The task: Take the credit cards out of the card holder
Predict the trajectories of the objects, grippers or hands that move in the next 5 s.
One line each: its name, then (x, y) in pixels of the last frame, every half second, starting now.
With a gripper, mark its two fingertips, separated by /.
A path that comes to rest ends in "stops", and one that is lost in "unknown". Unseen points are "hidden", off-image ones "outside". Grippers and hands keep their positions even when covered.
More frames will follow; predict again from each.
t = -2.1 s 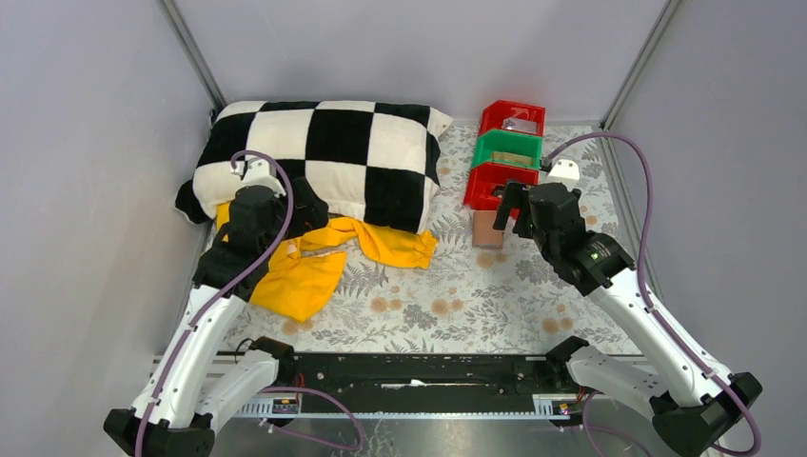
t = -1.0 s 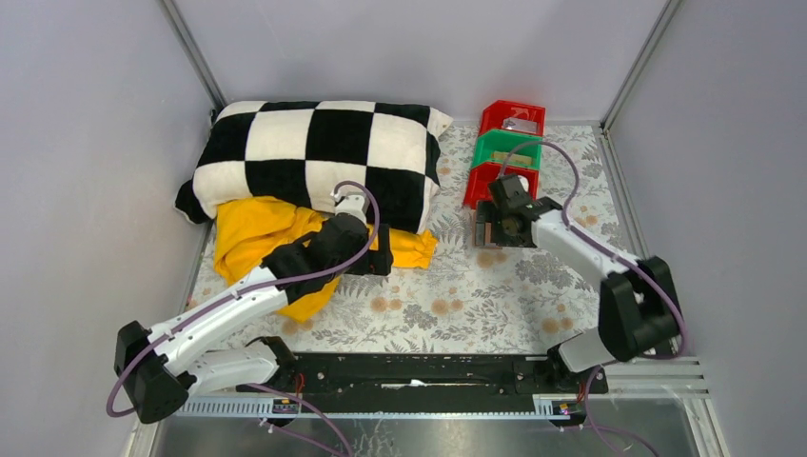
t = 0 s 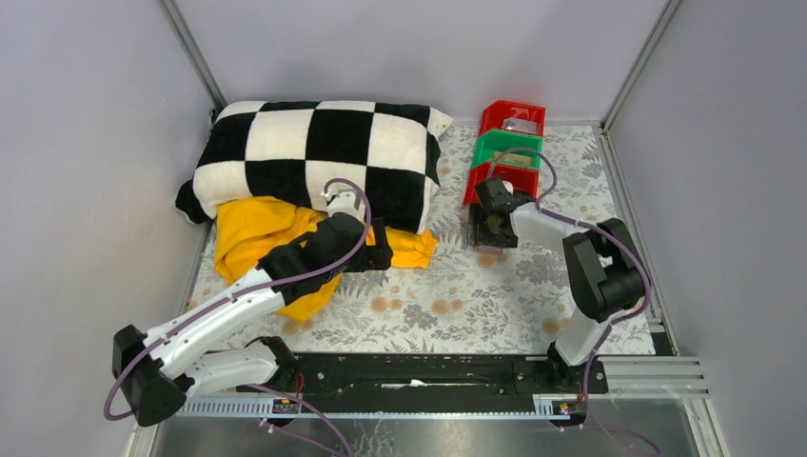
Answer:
brown leather card holder: (489, 234) (485, 264) (473, 287) (467, 288) (475, 272) (466, 281) (457, 291) (448, 299) (440, 305) stops
robot's left gripper: (355, 253)/(391, 252) (373, 259)/(408, 260) (379, 264)/(413, 263) (382, 268)/(416, 267) (372, 266)/(407, 267) (348, 248)/(386, 245) (331, 247)/(367, 238) (399, 283)/(431, 285) (395, 289)/(420, 287) (394, 292)/(417, 289) (422, 307)/(439, 308)
robot's right gripper: (474, 243)/(500, 244) (462, 288)/(496, 289) (471, 285)/(502, 288) (468, 290)/(481, 295) (483, 272)/(483, 273) (483, 277)/(483, 277) (441, 294)/(466, 284) (460, 299)/(484, 297) (446, 300)/(463, 300) (447, 312)/(448, 312) (451, 304)/(451, 304)

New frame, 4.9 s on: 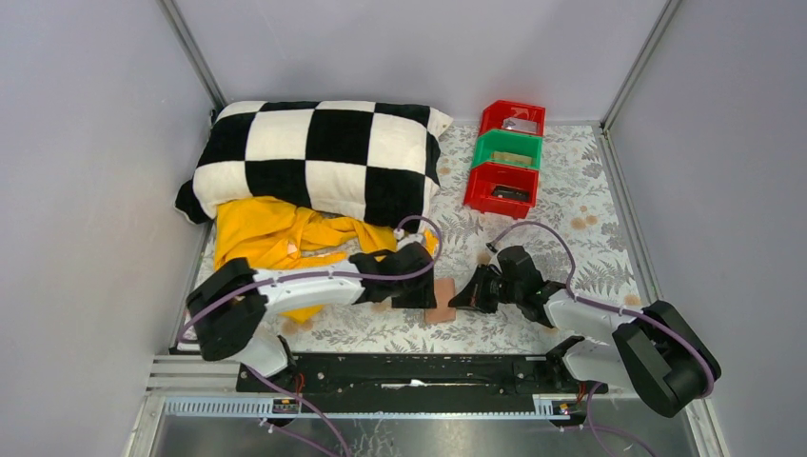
brown leather card holder: (440, 300) (440, 300) (440, 300) (444, 299) (448, 297) (450, 297) (450, 297) (451, 295) (455, 292) (462, 289) (463, 287)
robot's left gripper: (417, 305)/(435, 305) (433, 294)/(449, 295) (430, 298)/(441, 299) (434, 298)/(437, 298) (412, 277)/(412, 277) (392, 281)/(392, 281) (385, 269)/(391, 268) (384, 267)/(392, 266) (396, 275)/(405, 274) (419, 285)/(439, 286) (431, 285)/(440, 286)
robot's right gripper: (451, 304)/(451, 304) (452, 303)/(452, 303) (452, 304)/(452, 304) (453, 303)/(453, 303) (457, 302)/(457, 302) (466, 286)/(485, 290) (433, 301)/(461, 295) (449, 299)/(460, 296) (481, 286)/(483, 286) (484, 290)/(507, 293) (487, 282)/(505, 286)

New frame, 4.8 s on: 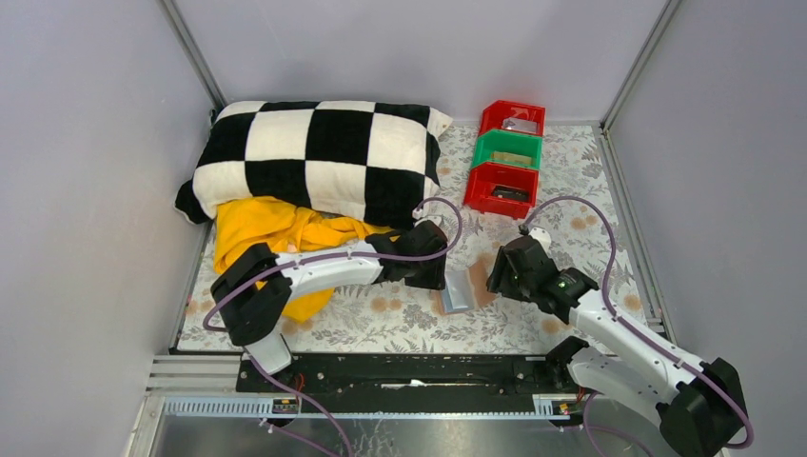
brown leather card holder: (464, 288) (462, 286) (461, 284) (459, 283) (456, 283) (453, 282) (453, 287) (451, 304) (449, 304) (440, 307) (439, 307)
robot's left gripper: (430, 284)/(444, 285) (427, 293)/(430, 293) (434, 316)/(435, 316) (437, 300)/(451, 302) (421, 266)/(446, 272) (423, 262)/(434, 265) (422, 276)/(422, 276) (421, 310)/(421, 310) (424, 291)/(430, 292) (420, 290)/(431, 291) (411, 285)/(426, 286)
robot's right gripper: (488, 282)/(507, 286) (470, 282)/(482, 284) (474, 291)/(486, 294) (461, 272)/(473, 273) (463, 264)/(479, 264) (465, 296)/(476, 298) (464, 305)/(469, 307) (470, 304)/(475, 306) (467, 299)/(474, 302) (450, 289)/(457, 292) (438, 292)/(445, 294)

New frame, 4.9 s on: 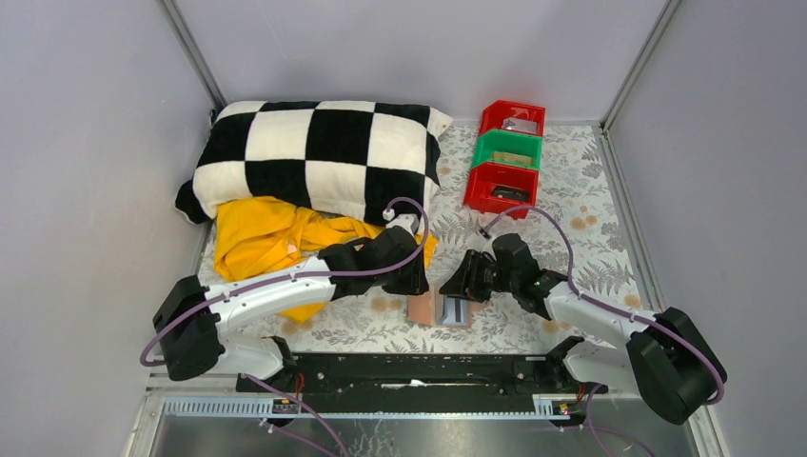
silver card with black stripe: (454, 307) (453, 306) (452, 306) (451, 306) (451, 306) (450, 305) (448, 305) (445, 304) (444, 304) (443, 304) (437, 304)
robot's left gripper: (413, 285)/(427, 287) (405, 277)/(421, 278) (412, 292)/(429, 293) (427, 302)/(441, 302) (435, 309)/(445, 308) (438, 310)/(445, 310) (440, 309)/(440, 309) (437, 309)/(437, 309) (437, 309)/(437, 309) (434, 310)/(434, 310) (425, 307)/(425, 307)
robot's right gripper: (439, 291)/(446, 293) (415, 301)/(424, 302) (438, 293)/(448, 294) (455, 293)/(464, 296) (455, 299)/(463, 301) stops

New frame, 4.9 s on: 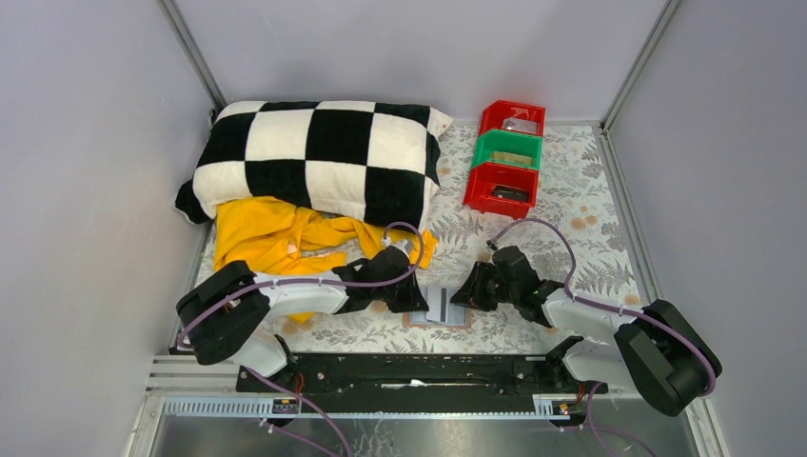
silver card with black stripe: (438, 304) (435, 303) (433, 303) (434, 303) (430, 296) (422, 275) (424, 276) (432, 262) (441, 245) hidden hidden
robot's left gripper: (427, 308)/(427, 308) (424, 306)/(424, 306) (424, 307)/(424, 307) (429, 307)/(433, 307) (427, 304)/(427, 304) (420, 284)/(420, 284) (421, 283)/(421, 283) (423, 279)/(423, 279) (416, 274)/(424, 275) (387, 249)/(410, 251) (370, 240)/(398, 241)
robot's right gripper: (452, 300)/(457, 301) (458, 298)/(463, 299) (444, 304)/(450, 305) (440, 303)/(445, 305) (436, 299)/(451, 303) (429, 271)/(442, 275) (429, 269)/(434, 271) (429, 278)/(431, 279) (434, 266)/(434, 266) (489, 202)/(489, 202) (495, 169)/(495, 169)

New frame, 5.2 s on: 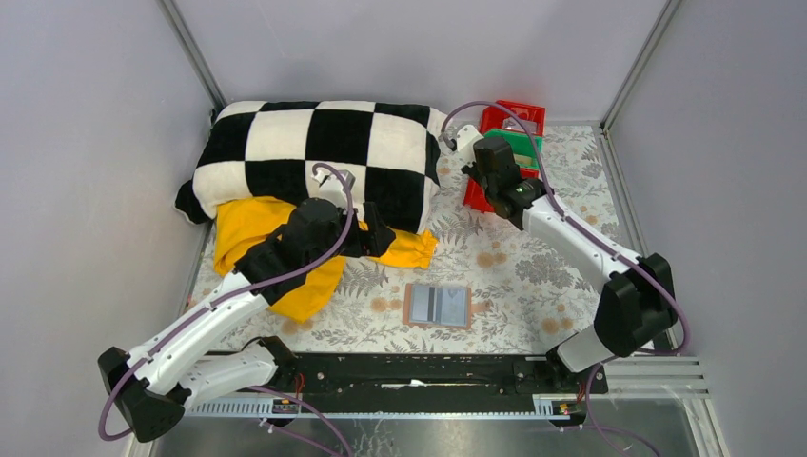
robot's left gripper: (365, 231)/(395, 234) (366, 211)/(400, 220) (356, 204)/(386, 208) (353, 200)/(381, 200) (352, 196)/(379, 195) (351, 196)/(377, 195) (352, 198)/(378, 196) (365, 215)/(392, 214) (391, 272)/(418, 272) (401, 303)/(420, 300) (411, 307)/(427, 304)
robot's right gripper: (497, 166)/(497, 166) (514, 140)/(514, 140) (517, 123)/(517, 123) (520, 114)/(520, 114) (521, 115)/(522, 112) (519, 121)/(521, 117) (517, 109)/(533, 91) (500, 131)/(531, 126) (457, 255)/(477, 260) (450, 302)/(461, 305) (450, 298)/(463, 302)

